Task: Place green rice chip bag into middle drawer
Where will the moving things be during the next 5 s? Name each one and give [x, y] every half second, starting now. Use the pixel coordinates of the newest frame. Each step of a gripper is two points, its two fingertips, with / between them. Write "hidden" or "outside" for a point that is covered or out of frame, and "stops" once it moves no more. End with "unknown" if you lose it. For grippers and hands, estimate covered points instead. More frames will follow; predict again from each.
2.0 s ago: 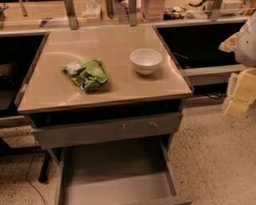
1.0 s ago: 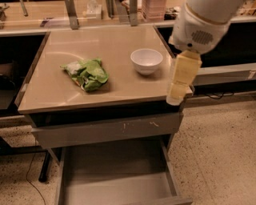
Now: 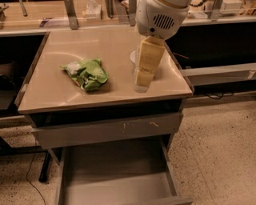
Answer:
robot gripper: [140, 90]/[136, 30] [110, 89]/[113, 31] [95, 87]/[100, 31] [80, 88]/[93, 36] [69, 79]/[90, 35] [68, 78]/[91, 37] [68, 78]/[92, 38] [65, 74]/[92, 39] [66, 74]/[95, 43] [68, 75]/[97, 48] [68, 77]/[97, 52]

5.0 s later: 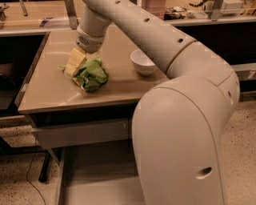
green rice chip bag: [86, 74] [86, 74] [87, 74] [87, 75] [86, 75] [86, 75] [85, 74] [83, 78] [84, 85] [86, 93] [88, 101]
robot gripper: [68, 77]/[97, 52] [68, 80]/[97, 58] [68, 83]/[97, 61] [69, 84]/[95, 64] [74, 84]/[90, 69] [77, 82]/[87, 73] [79, 80]/[84, 74] [80, 81]/[85, 76] [82, 87]/[87, 82] [84, 95]/[89, 90] [87, 103]/[91, 98]

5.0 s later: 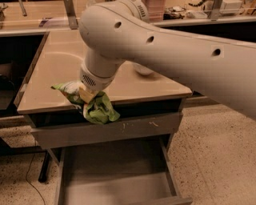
green rice chip bag: [88, 101] [89, 118] [93, 136] [96, 146] [102, 158] [108, 171] [110, 175] [109, 176] [107, 174] [110, 176] [111, 177]
robot gripper: [87, 103]/[91, 98] [87, 119]/[91, 114] [89, 137]/[94, 132] [93, 147]/[97, 142] [99, 158]/[103, 154] [105, 170]/[109, 166] [108, 175]/[112, 171] [107, 176]/[111, 172] [106, 174]/[109, 170] [108, 175]/[111, 171] [109, 176]/[113, 172]

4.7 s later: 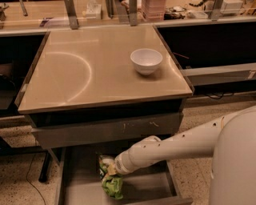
robot gripper: [108, 175]/[112, 171] [109, 176]/[113, 173] [110, 177]/[113, 173] [109, 177]/[114, 173] [106, 177]/[115, 173] [100, 178]/[119, 171] [97, 177]/[123, 169] [99, 172]/[124, 167] [107, 156]/[129, 158] [110, 155]/[132, 158] [120, 158]/[143, 161]

